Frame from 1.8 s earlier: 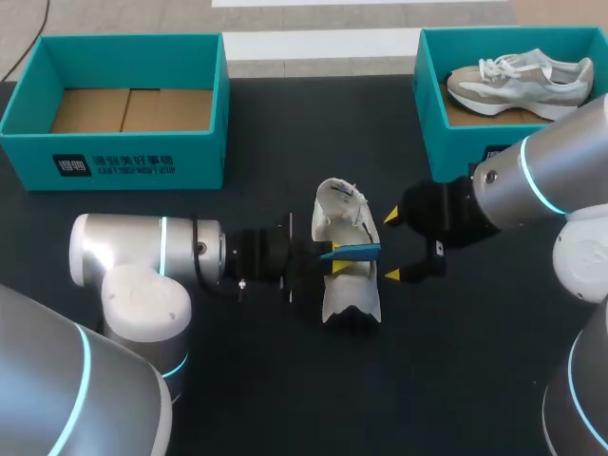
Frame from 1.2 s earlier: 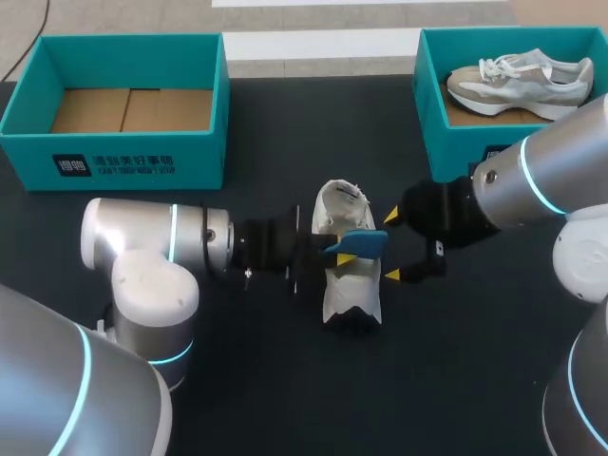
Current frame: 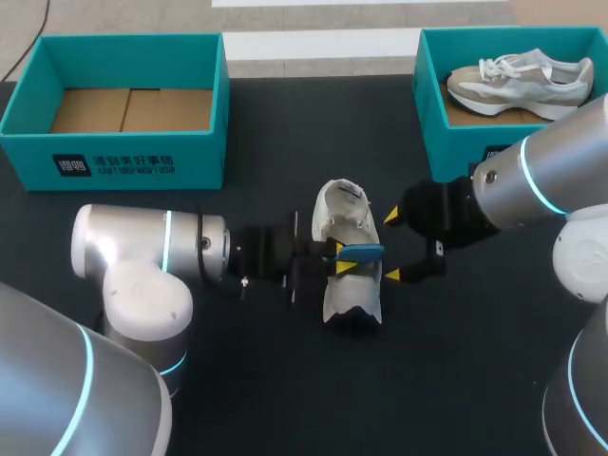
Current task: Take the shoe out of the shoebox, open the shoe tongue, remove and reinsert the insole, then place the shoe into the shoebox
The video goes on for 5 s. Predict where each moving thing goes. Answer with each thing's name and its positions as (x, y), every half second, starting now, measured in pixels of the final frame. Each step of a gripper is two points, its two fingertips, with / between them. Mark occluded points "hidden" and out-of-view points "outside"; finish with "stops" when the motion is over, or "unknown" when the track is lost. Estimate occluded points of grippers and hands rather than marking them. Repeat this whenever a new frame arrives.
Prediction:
robot's left gripper: (354, 263)/(354, 267) (352, 256)/(352, 259) (359, 251)/(358, 270) (362, 261)/(362, 270) (360, 271)/(360, 274) (355, 270)/(355, 274) (358, 262)/(358, 275) (362, 268)/(362, 280) (358, 272)/(358, 275) (362, 257)/(361, 278) (359, 262)/(359, 280)

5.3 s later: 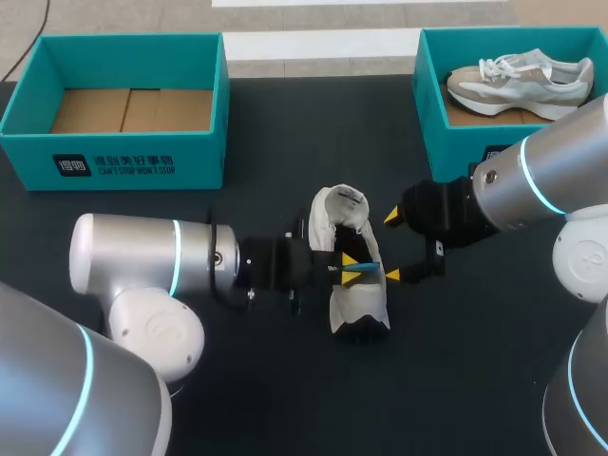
robot's left gripper: (358, 272)/(358, 276) (358, 273)/(357, 277) (362, 269)/(362, 277) (358, 276)/(358, 279) (364, 259)/(363, 284) (351, 231)/(347, 286) (333, 203)/(319, 257) (329, 184)/(300, 232) (335, 187)/(296, 223) (326, 187)/(277, 214) (336, 194)/(282, 209)
robot's right gripper: (390, 278)/(389, 231) (390, 278)/(389, 231) (390, 278)/(389, 231) (390, 278)/(389, 231) (390, 278)/(389, 231) (390, 278)/(389, 231) (390, 278)/(389, 231) (390, 278)/(389, 231) (390, 278)/(389, 231) (412, 266)/(409, 219) (458, 244)/(444, 199)

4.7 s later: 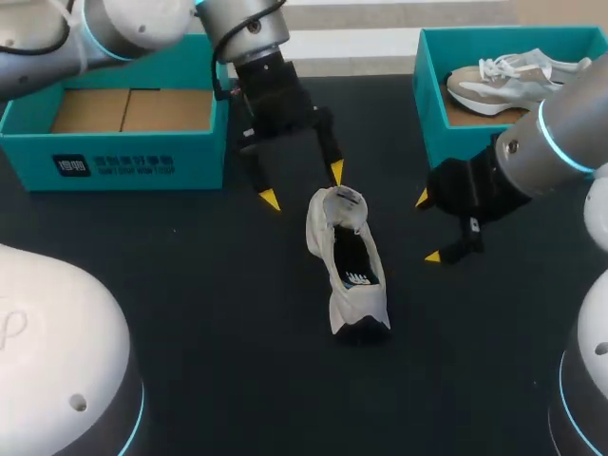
robot's left gripper: (332, 190)/(280, 212) (336, 194)/(280, 207) (325, 194)/(297, 198) (337, 211)/(337, 211) (346, 226)/(345, 226) (356, 237)/(355, 237) (358, 254)/(357, 254) (359, 273)/(358, 273) (355, 277)/(354, 277) (355, 281)/(354, 281) (358, 282)/(358, 282)
robot's right gripper: (430, 260)/(422, 213) (475, 231)/(459, 186) (499, 214)/(485, 167) stops

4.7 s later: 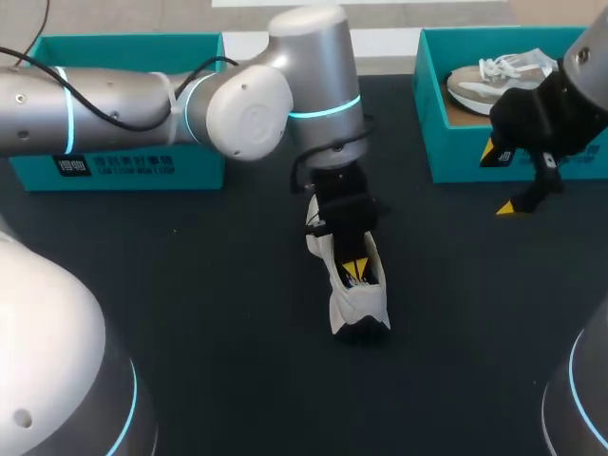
robot's left gripper: (356, 278)/(355, 279) (357, 288)/(356, 288) (365, 283)/(364, 283) (369, 299)/(368, 299) (372, 298)/(371, 299) (354, 273)/(353, 273) (350, 260)/(338, 262) (367, 246)/(322, 255) (369, 243)/(321, 253) (360, 218)/(310, 228) (334, 198)/(314, 202)

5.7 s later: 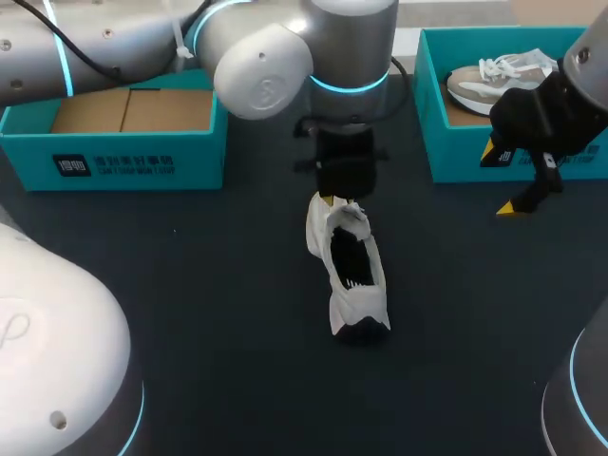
robot's left gripper: (345, 203)/(331, 206) (352, 224)/(338, 226) (359, 233)/(344, 235) (361, 250)/(346, 253) (344, 220)/(323, 232) (344, 207)/(308, 238) (345, 212)/(327, 254) (335, 228)/(344, 271) (355, 248)/(366, 292) (361, 272)/(370, 316) (372, 278)/(383, 325)

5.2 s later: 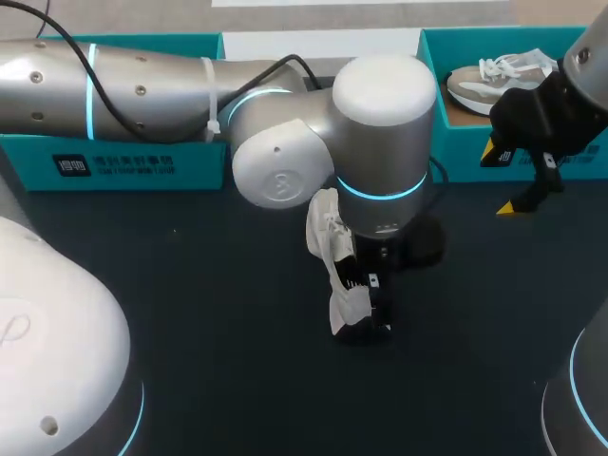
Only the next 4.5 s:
white and beige sneaker: (349, 264) (349, 264) (349, 264) (349, 264) (349, 264) (345, 266) (335, 247) (318, 198) (305, 168) (297, 156)
blue and black insole: (350, 261) (350, 261) (350, 261) (350, 261) (350, 261) (346, 263) (336, 245) hidden hidden hidden
robot's left gripper: (370, 280)/(380, 326) (365, 293)/(378, 340) (355, 293)/(364, 329) (356, 301)/(364, 330) (359, 311)/(365, 334) (364, 331)/(366, 338) (348, 321)/(350, 328) (319, 270)/(318, 277) (314, 237)/(314, 245) (302, 227)/(301, 234)

